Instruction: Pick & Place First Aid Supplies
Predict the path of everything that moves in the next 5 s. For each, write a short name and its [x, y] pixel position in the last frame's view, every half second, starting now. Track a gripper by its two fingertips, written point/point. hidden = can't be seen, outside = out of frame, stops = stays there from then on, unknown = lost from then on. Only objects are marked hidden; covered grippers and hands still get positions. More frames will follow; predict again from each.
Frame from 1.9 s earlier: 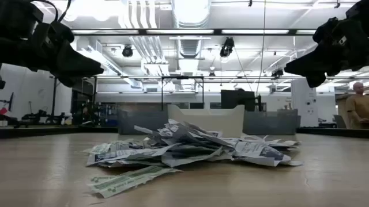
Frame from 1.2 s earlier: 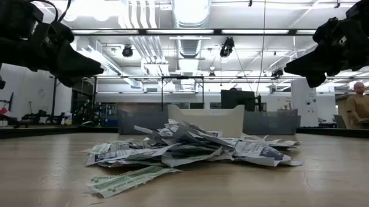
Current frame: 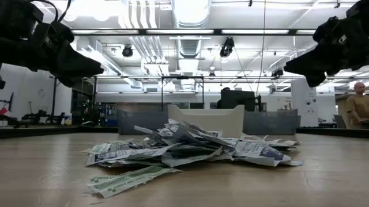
small white packet: [288, 143] [288, 143] [288, 143] [288, 143] [288, 143] [288, 143] [289, 142] [289, 142] [290, 141] [286, 130] [261, 96]
robot's right gripper: [286, 66]/[284, 69] [283, 50]/[282, 53] [289, 53]/[288, 56] [284, 71]/[284, 73] [287, 103]/[286, 107] [295, 130]/[295, 132] [290, 144]/[290, 143] [290, 145]/[291, 143] [295, 146]/[295, 145] [289, 126]/[289, 126] [271, 87]/[271, 87]

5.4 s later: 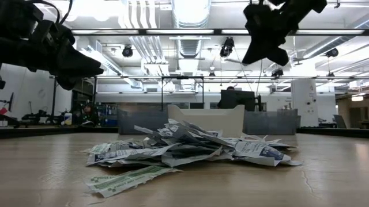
small white packet: [233, 61] [241, 73] [250, 89] [255, 108] hidden hidden hidden hidden hidden hidden hidden
robot's right gripper: [242, 65]/[242, 65] [250, 72]/[250, 72] [257, 86]/[257, 86] [259, 107]/[259, 107] [260, 111]/[261, 111] [259, 106]/[263, 106] [236, 73]/[237, 75] [219, 44]/[218, 47] [222, 86]/[224, 88] [219, 109]/[226, 113] [218, 126]/[226, 128]

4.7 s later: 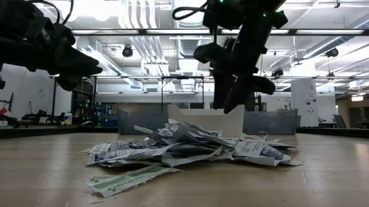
white wrapped bandage: hidden hidden hidden hidden hidden hidden hidden hidden [266, 141] [268, 116] [245, 59]
robot's right gripper: [214, 109]/[223, 113] [217, 130]/[225, 131] [202, 132]/[209, 134] [204, 139]/[212, 141] [220, 137]/[227, 139] [241, 129]/[247, 129] [236, 137]/[246, 137] [241, 143]/[249, 143] [252, 144]/[254, 144] [284, 109]/[284, 109] [244, 45]/[244, 45]

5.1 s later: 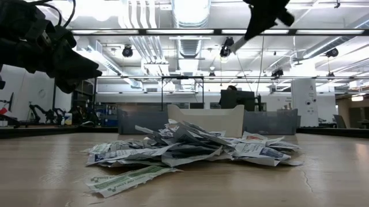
white wrapped bandage: [238, 45] [252, 49] [255, 81] [257, 105] [259, 115] [261, 121] hidden hidden hidden hidden hidden
robot's right gripper: [247, 37]/[247, 37] [259, 48]/[259, 48] [259, 77]/[259, 77] [262, 101]/[262, 101] [260, 111]/[260, 111] [262, 118]/[262, 118] [262, 120]/[262, 120] [262, 120]/[263, 120] [261, 120]/[262, 120] [260, 121]/[261, 120] [259, 121]/[266, 119]

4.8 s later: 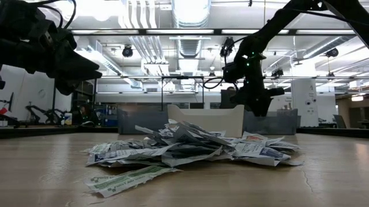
robot's right gripper: [258, 121]/[262, 120] [260, 105]/[268, 104] [243, 60]/[253, 63] [224, 49]/[237, 56] [223, 98]/[237, 101] [222, 128]/[236, 128] [226, 132]/[240, 131] [237, 145]/[250, 143] [261, 140]/[269, 137] [254, 135]/[263, 133] [257, 143]/[265, 141]

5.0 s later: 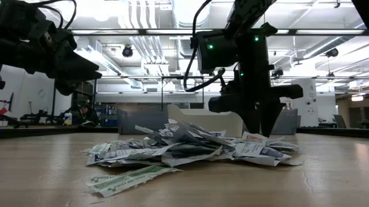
green-printed wrapped bandage: hidden hidden [267, 124] [253, 64] [258, 80] [263, 114] [263, 117] [263, 120] [269, 95] hidden hidden
robot's left gripper: [99, 80]/[97, 74] [99, 80]/[97, 74] [99, 80]/[97, 74] [99, 80]/[97, 74] [99, 80]/[98, 74] [99, 80]/[98, 74] [99, 80]/[98, 74] [99, 80]/[98, 73] [102, 72]/[100, 66] [104, 74]/[103, 69] [104, 74]/[103, 69]
robot's right gripper: [257, 143]/[265, 141] [261, 143]/[263, 142] [278, 122]/[278, 122] [262, 62]/[262, 62] [264, 81]/[264, 81] [267, 113]/[267, 113] [265, 121]/[265, 121] [265, 119]/[267, 117] [271, 92]/[275, 91] [294, 95]/[298, 93] [298, 107]/[301, 106]

